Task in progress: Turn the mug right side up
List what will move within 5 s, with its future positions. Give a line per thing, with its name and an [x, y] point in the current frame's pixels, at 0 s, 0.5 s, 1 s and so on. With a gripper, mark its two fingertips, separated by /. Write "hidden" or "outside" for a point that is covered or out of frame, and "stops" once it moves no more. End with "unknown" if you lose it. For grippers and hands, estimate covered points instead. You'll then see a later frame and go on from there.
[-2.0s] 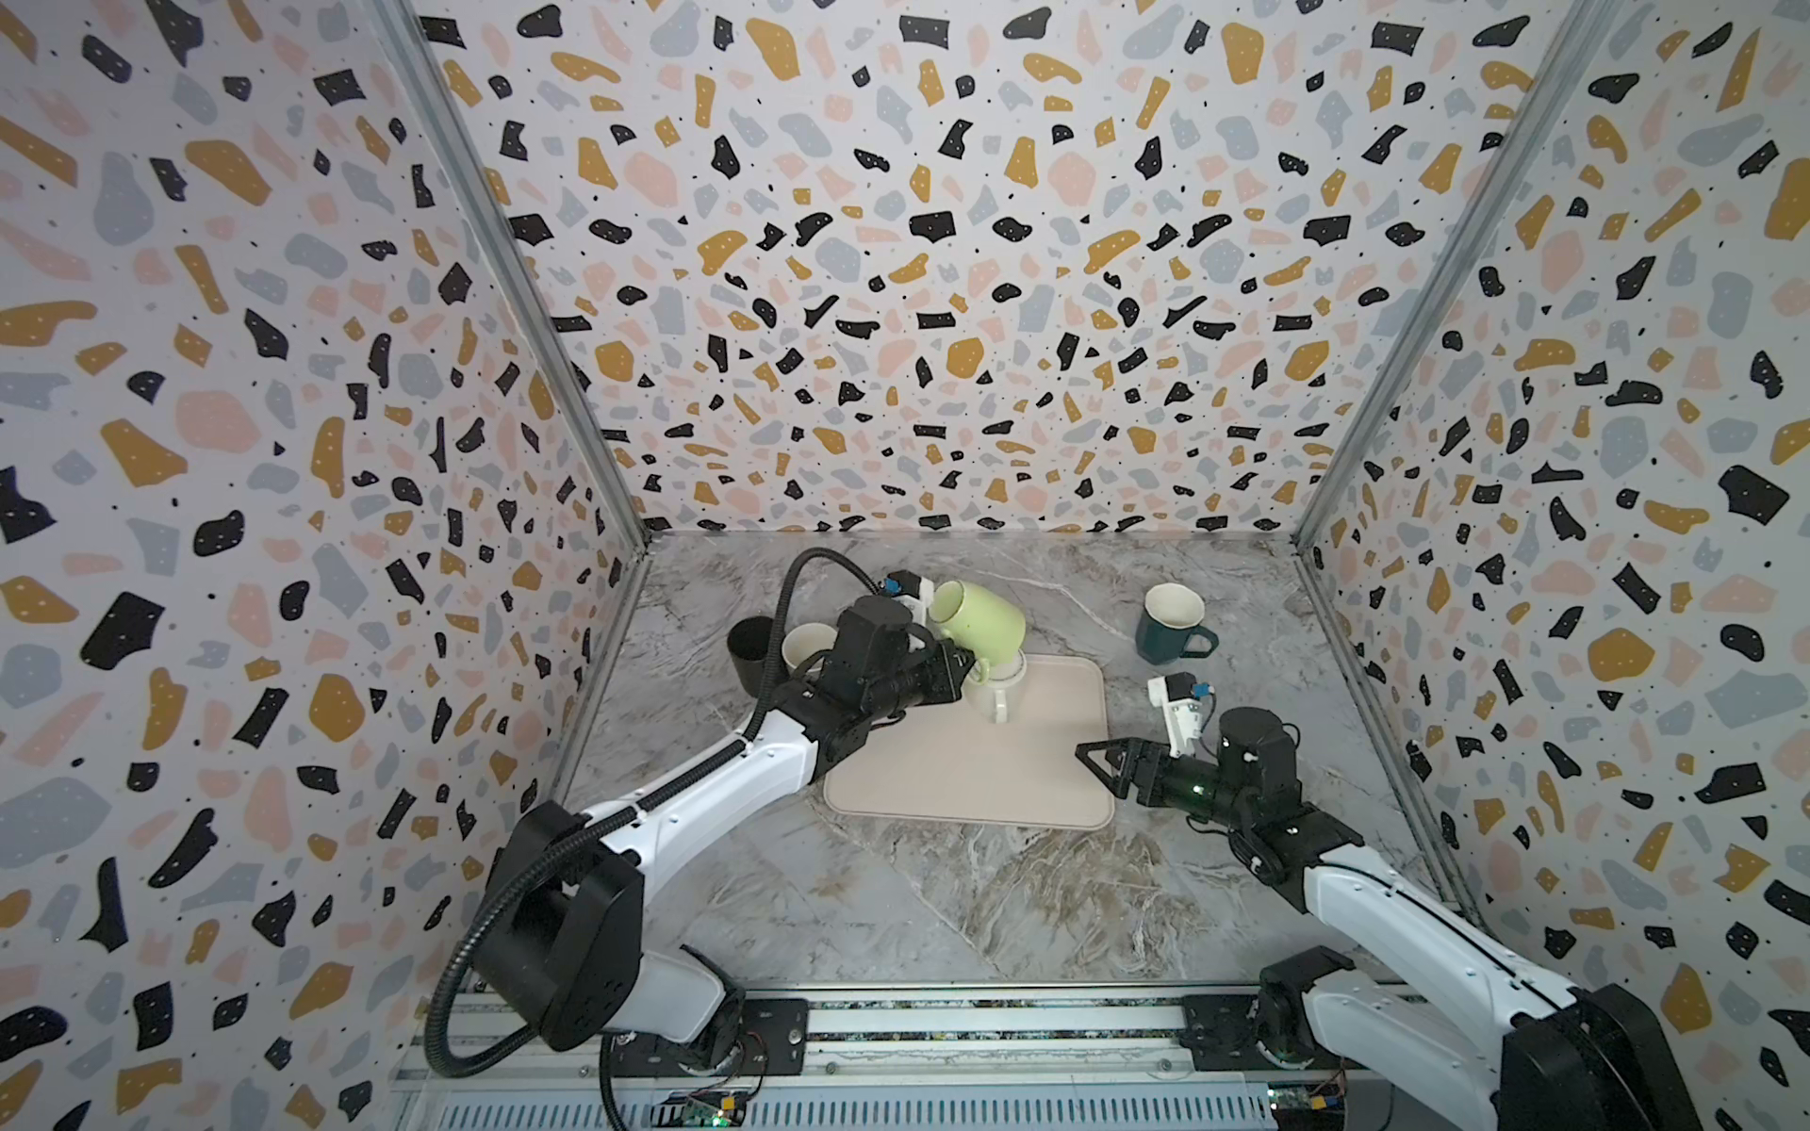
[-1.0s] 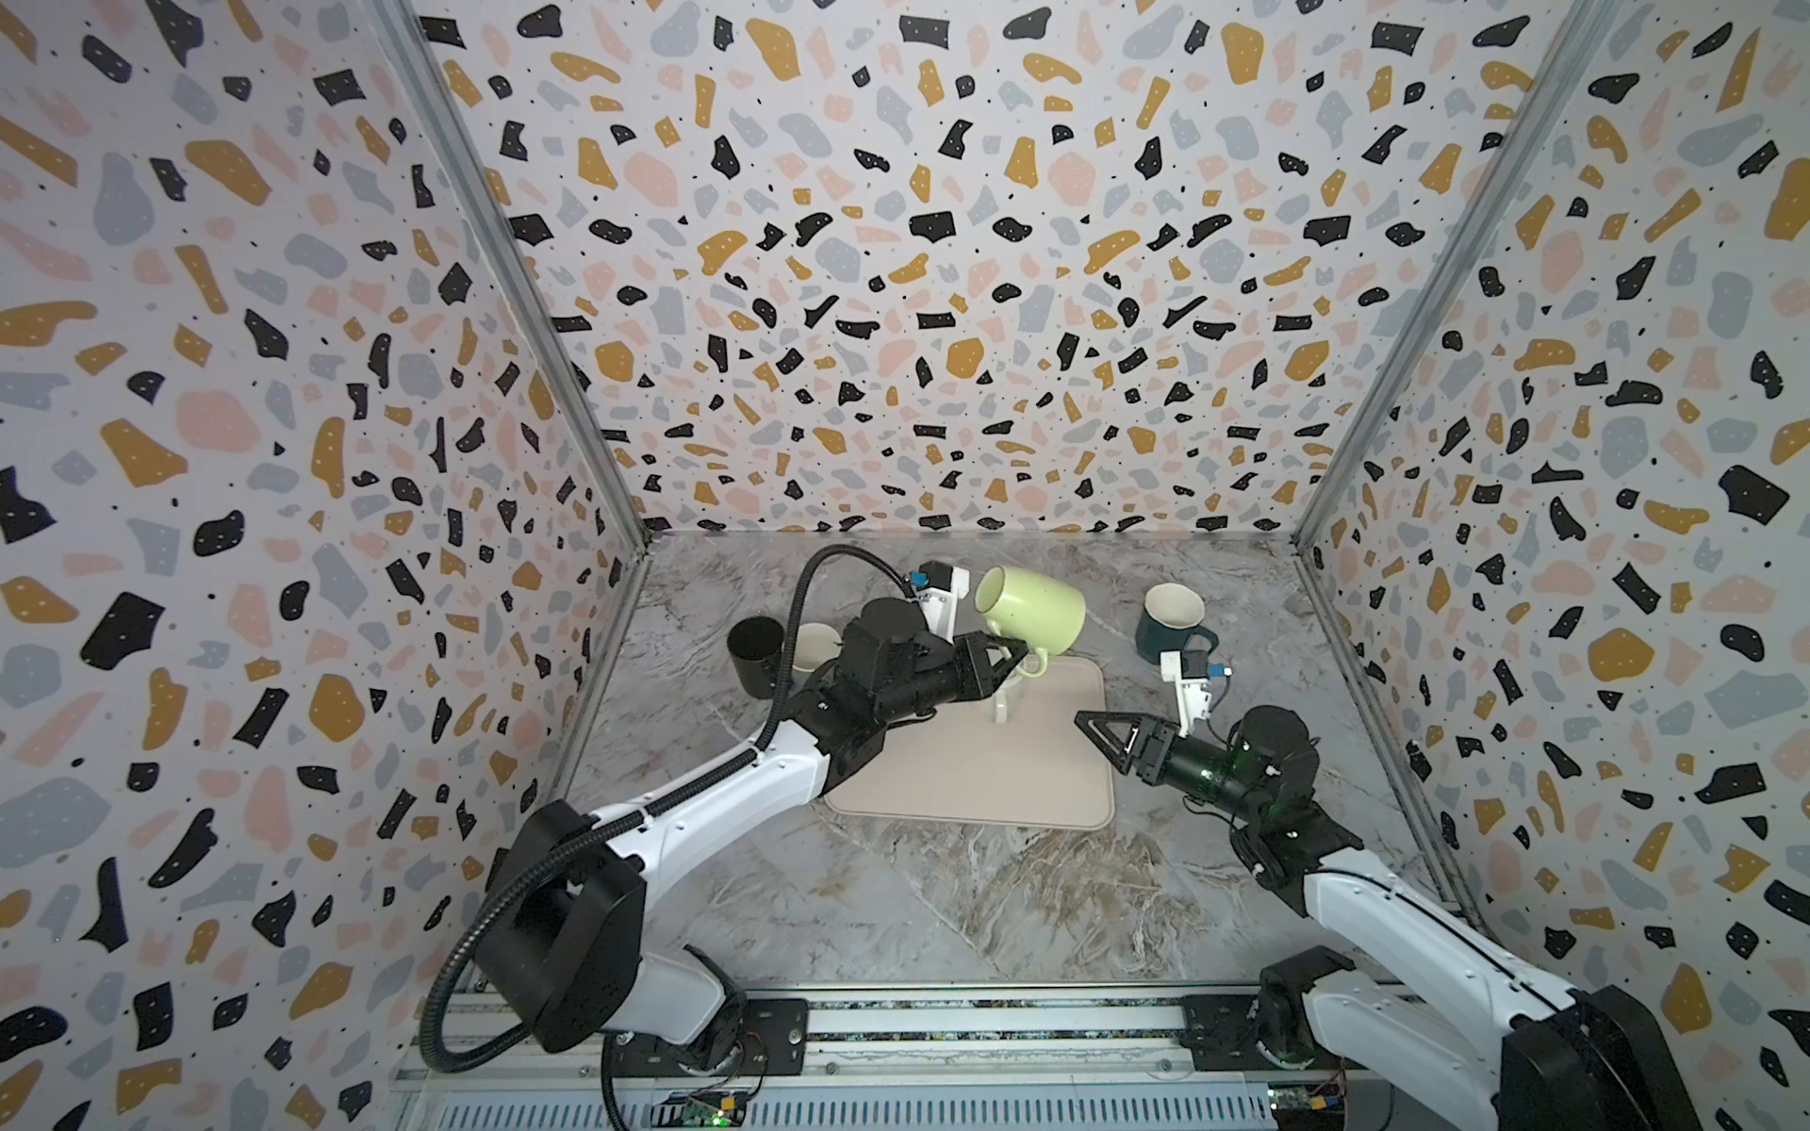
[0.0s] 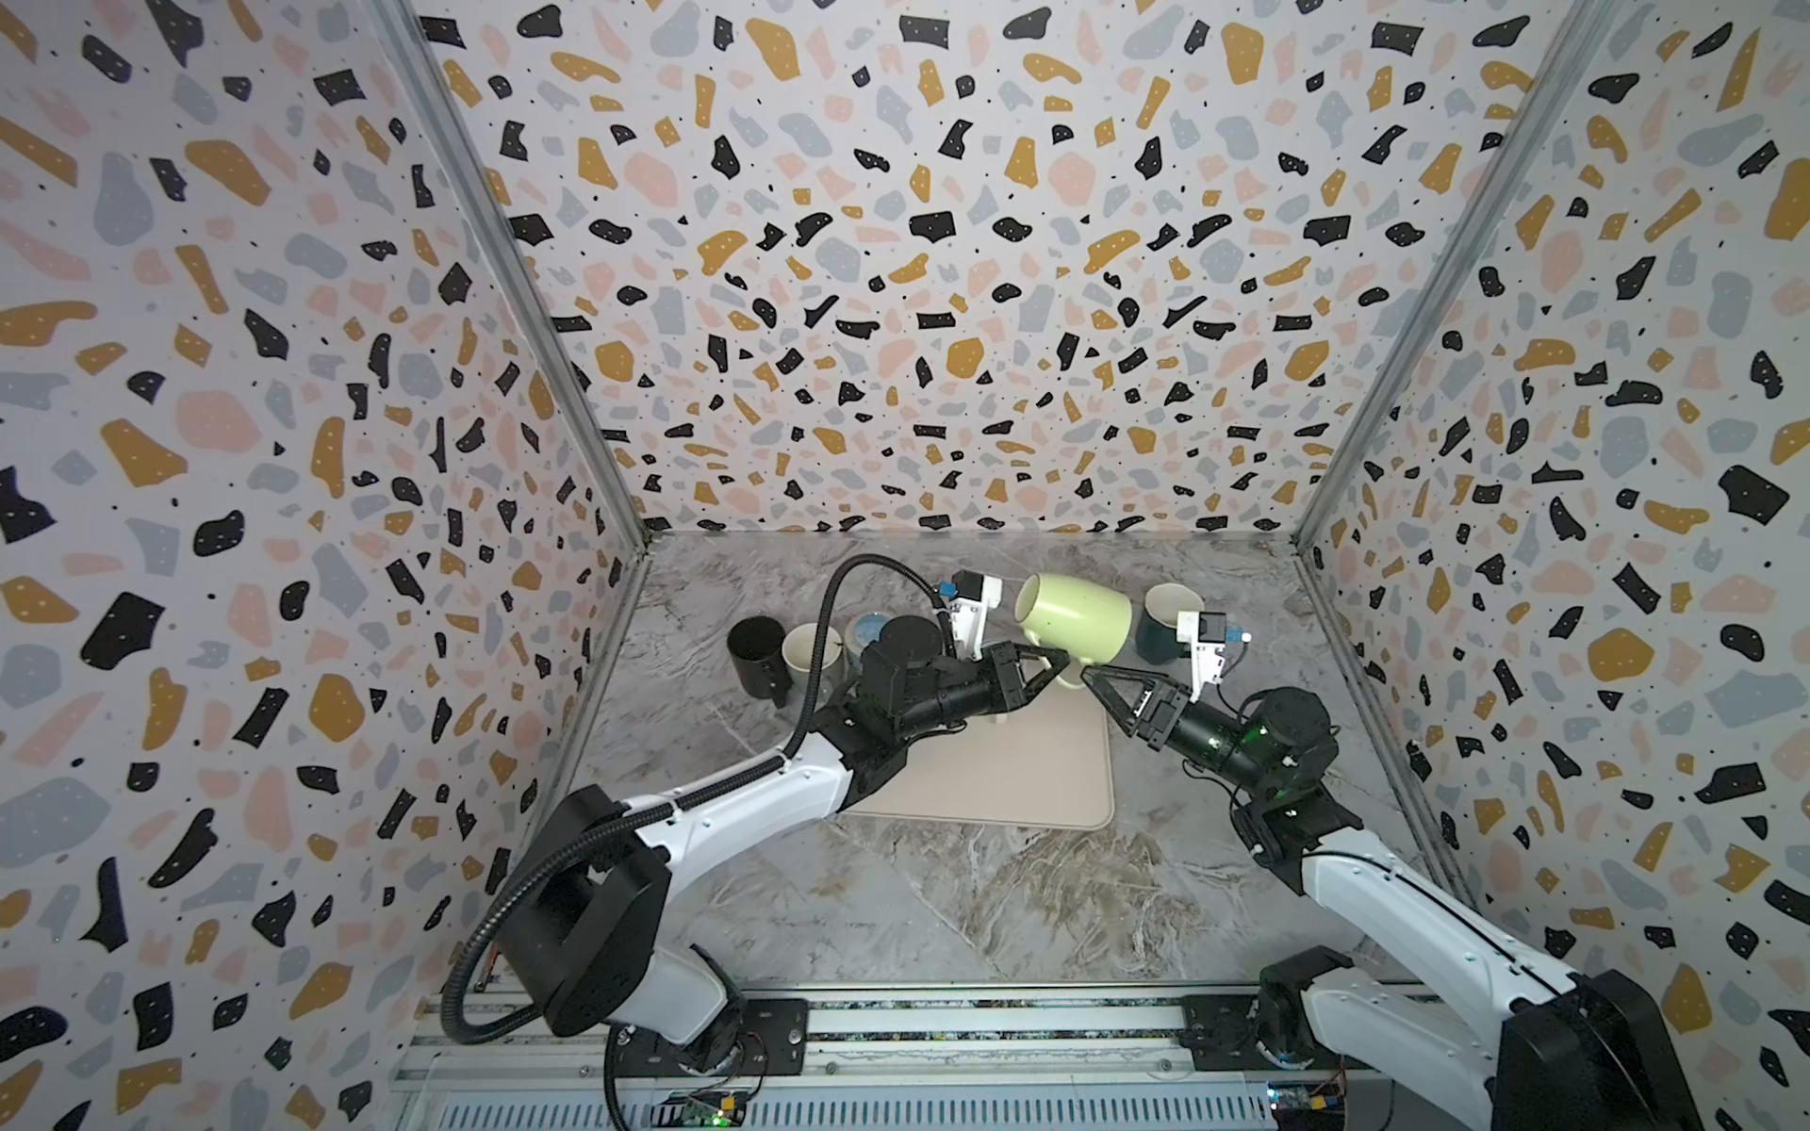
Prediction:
light green mug: [1075, 619] [1073, 612] [1072, 604] [1074, 599] [1069, 601] [1057, 612] [1059, 614] [1072, 614] [1092, 614] [1112, 610] [1133, 593]
robot's left gripper: [1065, 661]/[1069, 660] [1065, 655]/[1069, 654] [1067, 649]/[1071, 648] [1070, 644]/[1073, 642] [1066, 651]/[1083, 645] [1057, 662]/[1098, 654] [1054, 664]/[1097, 657] [1051, 668]/[1096, 660] [1045, 665]/[1093, 660] [1034, 658]/[1084, 656] [1012, 647]/[1066, 647]
robot's right gripper: [1086, 669]/[1095, 669] [1085, 656]/[1093, 656] [1079, 648]/[1086, 649] [1075, 640]/[1078, 642] [1073, 643]/[1074, 644] [1071, 653]/[1073, 654] [1077, 653]/[1080, 654] [1087, 652]/[1090, 654] [1108, 653]/[1113, 655] [1125, 646]/[1129, 648] [1142, 632]/[1147, 634]

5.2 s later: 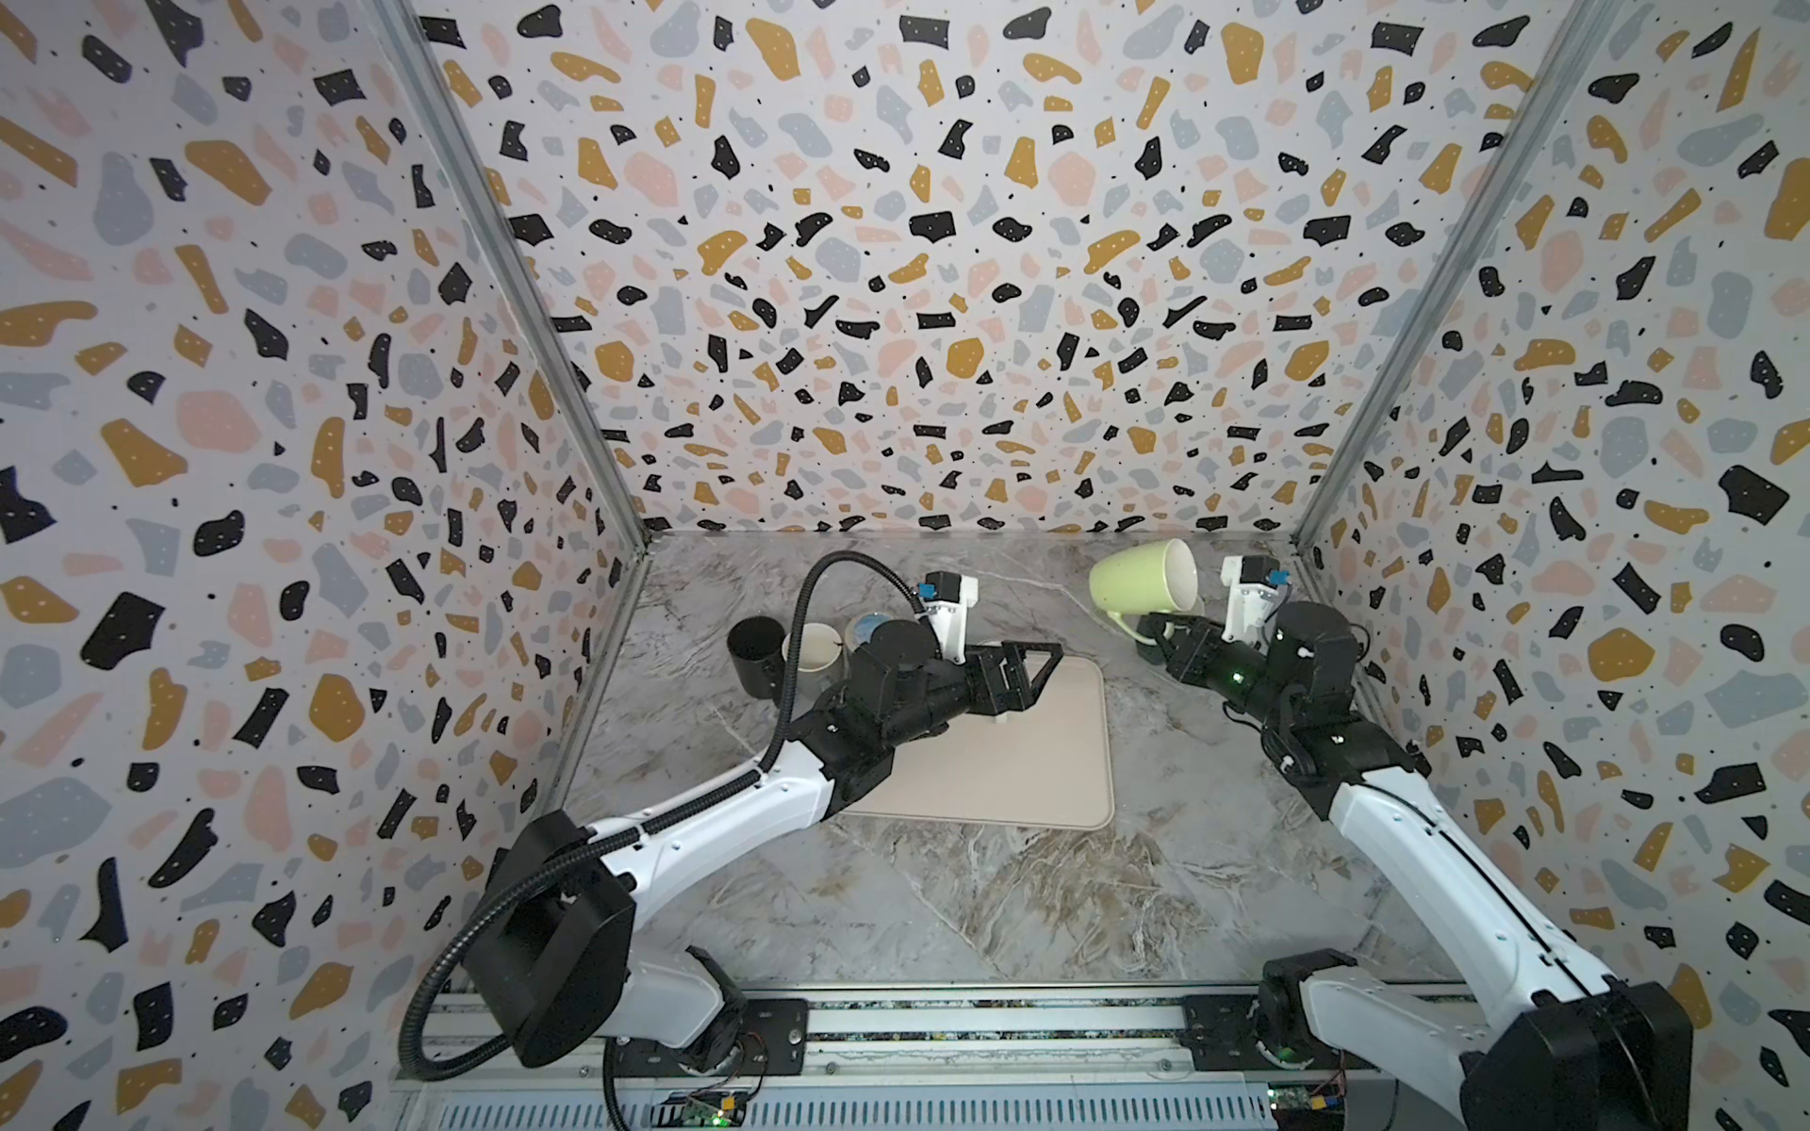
light green mug: [1142, 582] [1112, 594] [1087, 597] [1098, 609] stops
robot's left gripper: [1005, 651]/[1059, 651] [974, 651]/[1034, 653] [941, 645]/[1006, 648] [932, 643]/[998, 645] [919, 643]/[988, 644] [874, 677]/[944, 674] [865, 688]/[935, 684] stops
robot's right gripper: [1150, 618]/[1157, 620] [1124, 618]/[1133, 618] [1091, 608]/[1100, 606] [1102, 630]/[1112, 628] [1077, 615]/[1123, 605] [1014, 694]/[1052, 682] [999, 706]/[1026, 698] [989, 709]/[1012, 701] [1000, 704]/[1019, 697] stops

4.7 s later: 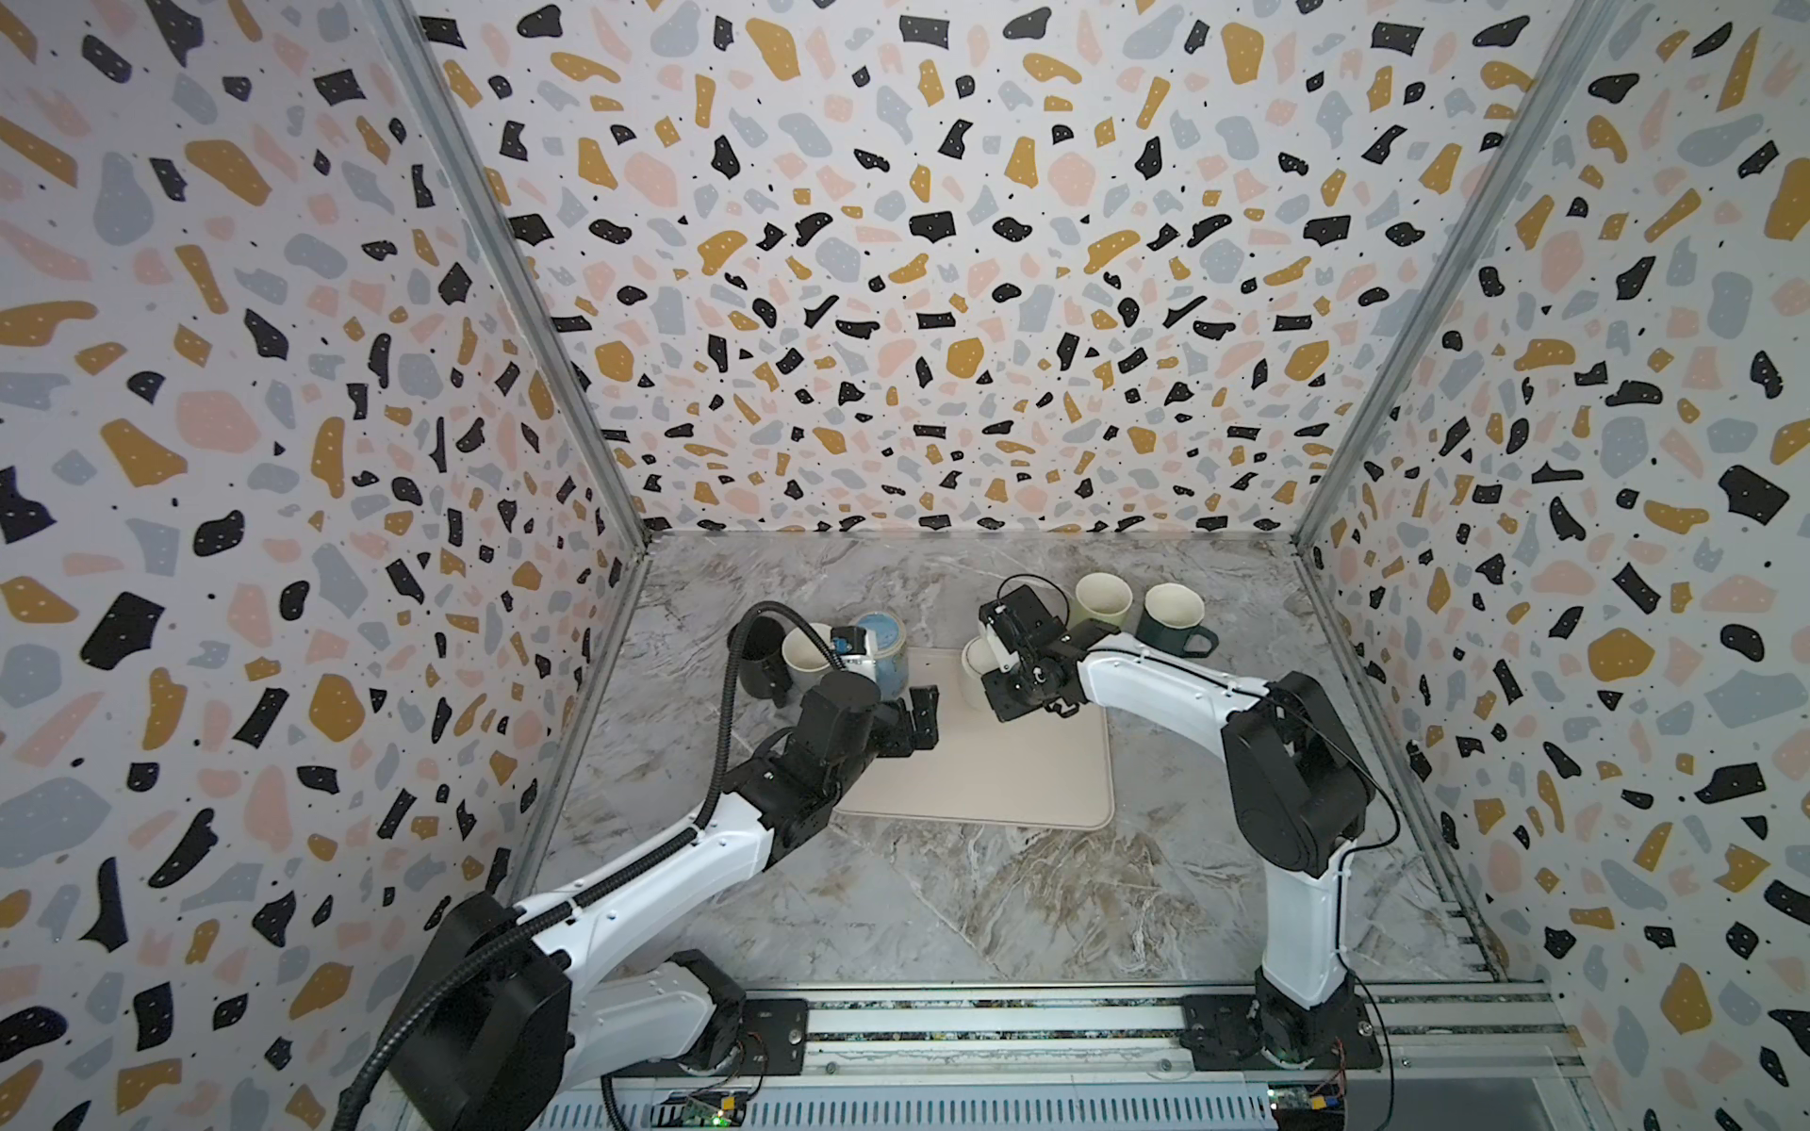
white mug with red interior: [990, 673] [987, 671] [984, 670] [984, 670] [984, 670] [986, 674] [992, 690] [1002, 700] [1016, 705] [1021, 692] [1012, 680]
robot's left gripper: [863, 694]/[933, 691] [865, 693]/[934, 690] [866, 691]/[935, 688] [861, 691]/[930, 685] [855, 693]/[924, 686] [855, 692]/[924, 685] [857, 691]/[925, 684] [867, 701]/[934, 694] [880, 709]/[944, 701] [896, 713]/[957, 704] [905, 716]/[964, 705]
robot's right gripper: [996, 699]/[1014, 692] [996, 689]/[1012, 683] [998, 693]/[1010, 688] [998, 692]/[1008, 688] [997, 693]/[1007, 689] [998, 695]/[1008, 691] [1005, 715]/[1015, 711] [1019, 726]/[1029, 723] [1035, 738]/[1045, 735] [1036, 722]/[1045, 720] [1025, 705]/[1034, 704]

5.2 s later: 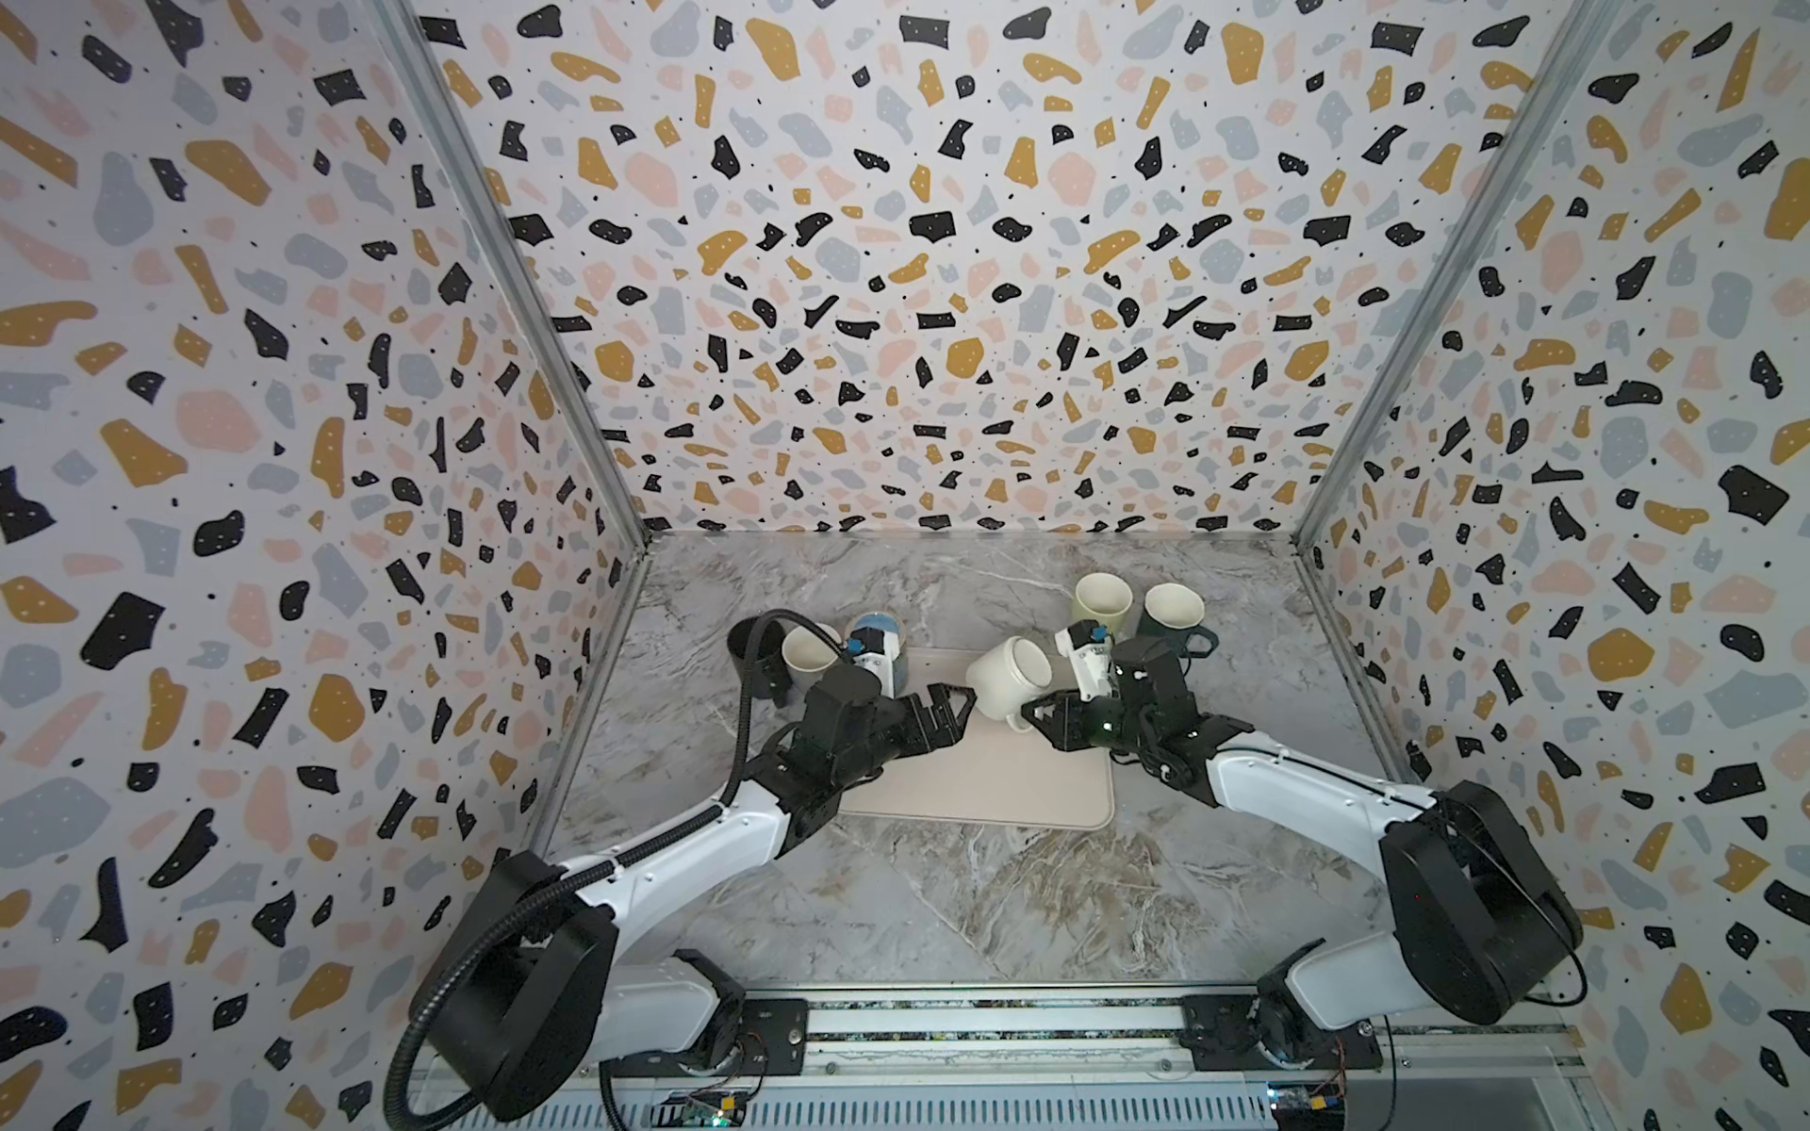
white mug with red interior: [1007, 679] [1010, 671] [1024, 651] [1029, 638] [1032, 634] [1032, 631] [1030, 628] [1027, 625] stops
robot's left gripper: [917, 708]/[972, 696] [934, 704]/[984, 689] [938, 703]/[986, 687] [947, 697]/[991, 681] [958, 694]/[1000, 678] [967, 685]/[1002, 671] [975, 686]/[1010, 672] [982, 687]/[1013, 674] [1000, 674]/[1020, 663] [1008, 669]/[1024, 660] [1015, 669]/[1025, 661]
robot's right gripper: [1022, 710]/[1030, 710] [1020, 702]/[1027, 702] [1036, 685]/[1044, 685] [1040, 675]/[1048, 675] [1043, 671]/[1050, 671] [1042, 668]/[1049, 668] [1040, 664]/[1046, 664] [1038, 661]/[1044, 662] stops

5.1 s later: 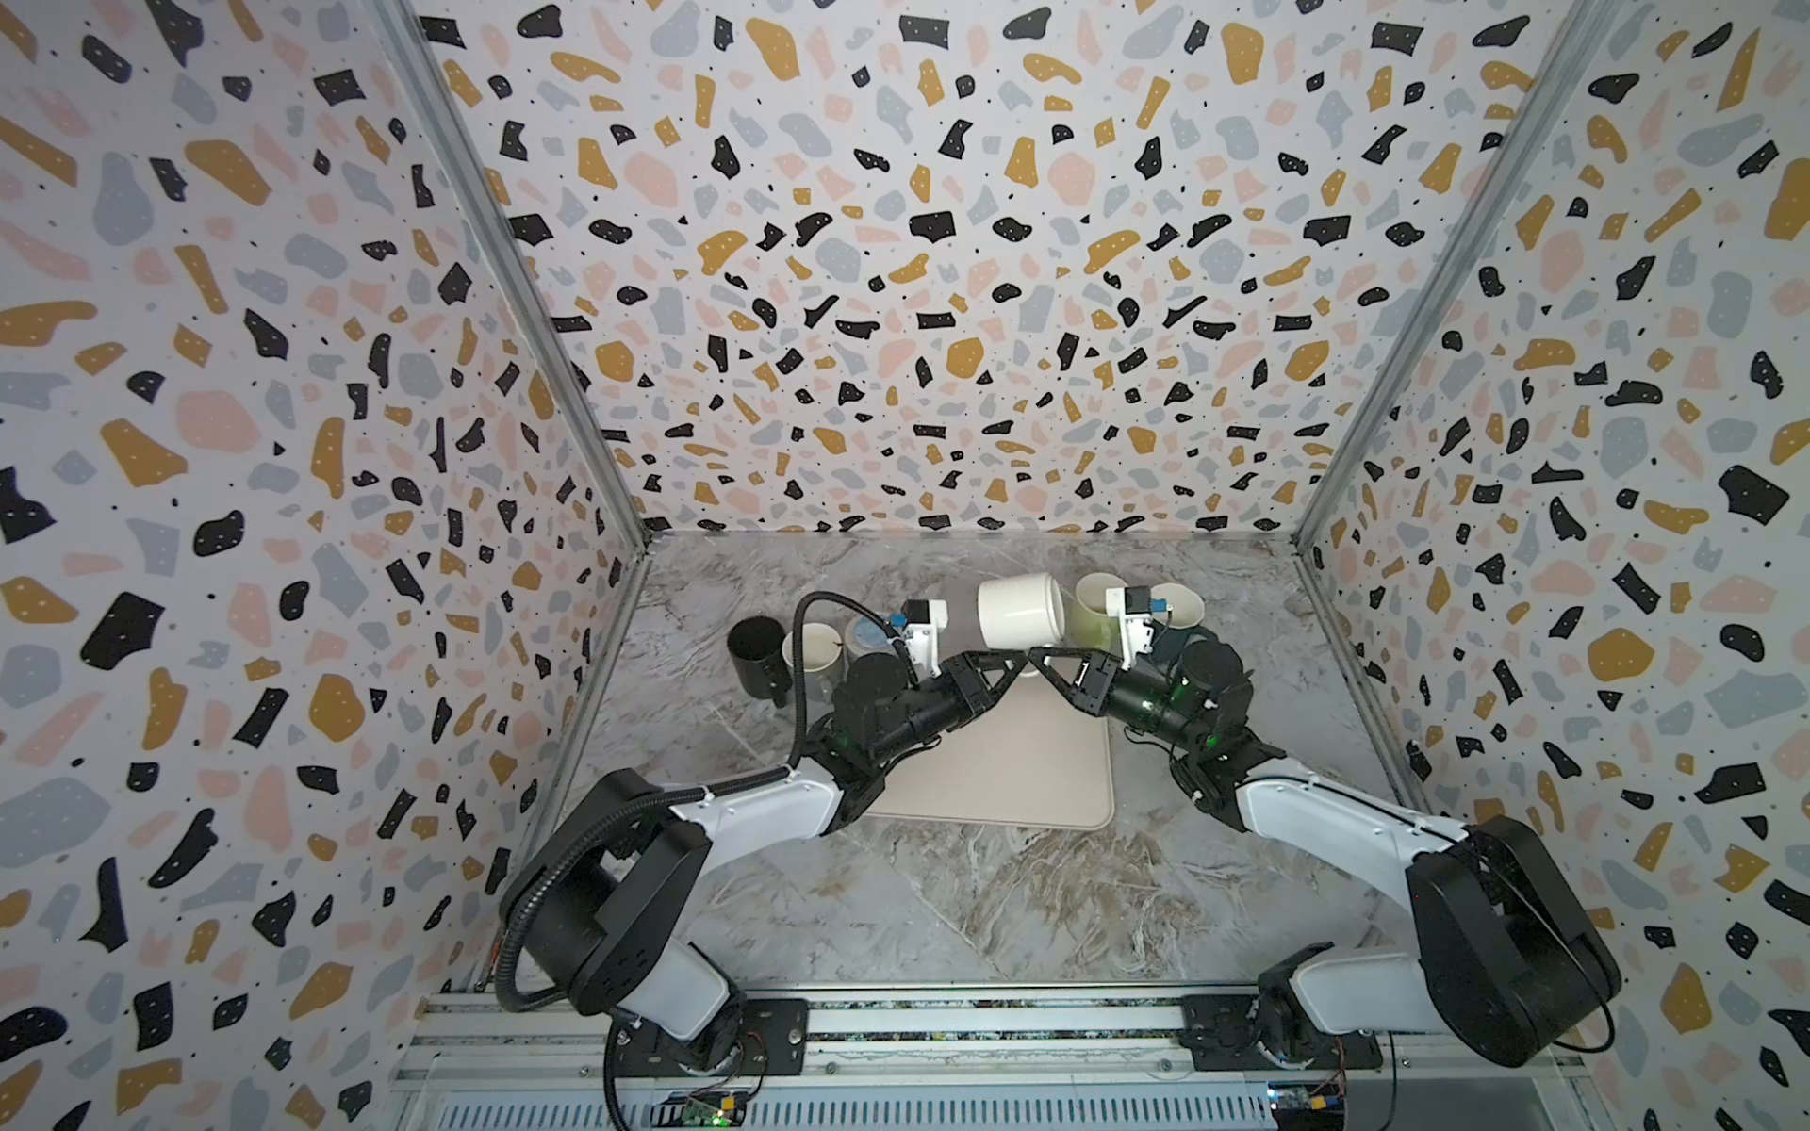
white mug with red interior: [1021, 614] [1026, 606] [1029, 599] [1027, 599] [1027, 597] [1033, 598] [1035, 601] [1029, 582] [996, 580] [927, 571] [849, 561]
robot's left gripper: [1018, 667]/[1027, 660] [1024, 656]/[1032, 649] [1025, 650]/[1031, 645] [1024, 649]/[1027, 646] [1025, 647]/[1032, 640] [1032, 645]/[1035, 642] [1032, 646]/[1036, 644] [1024, 628]/[1030, 626] [978, 624]/[985, 622] [993, 612]/[1001, 611] [942, 607]/[950, 606]
robot's right gripper: [1030, 653]/[1034, 654] [1035, 648]/[1038, 648] [1035, 643]/[1037, 644] [1031, 642]/[1034, 643] [1029, 640]/[1031, 641] [1032, 642]/[1034, 643] [1034, 650]/[1039, 652] [1036, 668]/[1049, 670] [1056, 666]/[1075, 667] [1094, 668]/[1122, 668] [1105, 677]/[1137, 678]

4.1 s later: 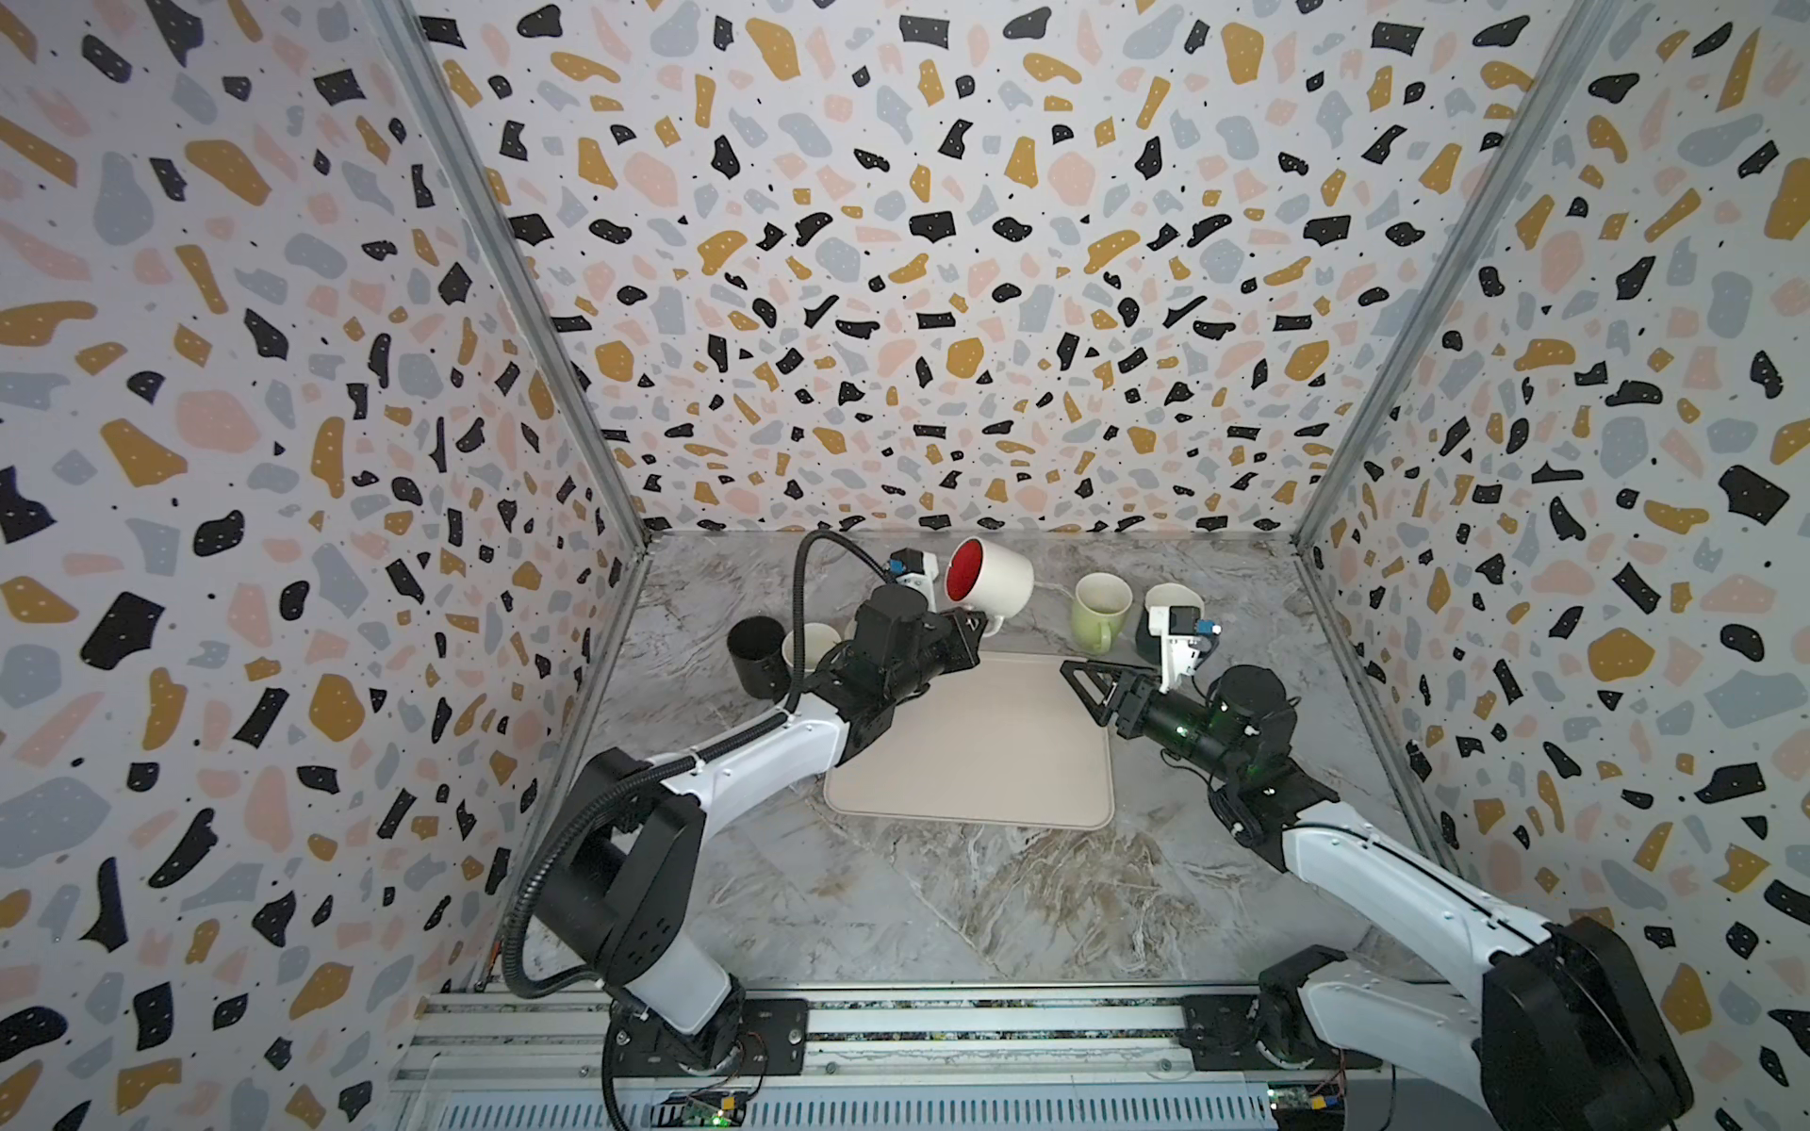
white mug with red interior: [990, 580] [912, 569] [833, 559] [755, 549] hidden hidden hidden hidden hidden [682, 664] [682, 664]
robot's left gripper: [979, 621]/[986, 619] [992, 618]/[1000, 617] [908, 590]/[916, 588] [748, 590]/[757, 586] [675, 636]/[685, 633] [651, 661]/[661, 657] [672, 692]/[681, 689] [670, 699]/[705, 686] [654, 705]/[725, 676] [698, 687]/[773, 667] [738, 688]/[814, 678]
robot's right gripper: [1063, 666]/[1084, 666] [1099, 669]/[1129, 669] [1105, 679]/[1138, 679] [1100, 692]/[1135, 692] [1099, 700]/[1142, 697] [1101, 701]/[1147, 696] [1104, 703]/[1151, 699] [1110, 707]/[1162, 704] [1110, 710]/[1164, 711] [1128, 726]/[1184, 733] [1132, 732]/[1183, 742]

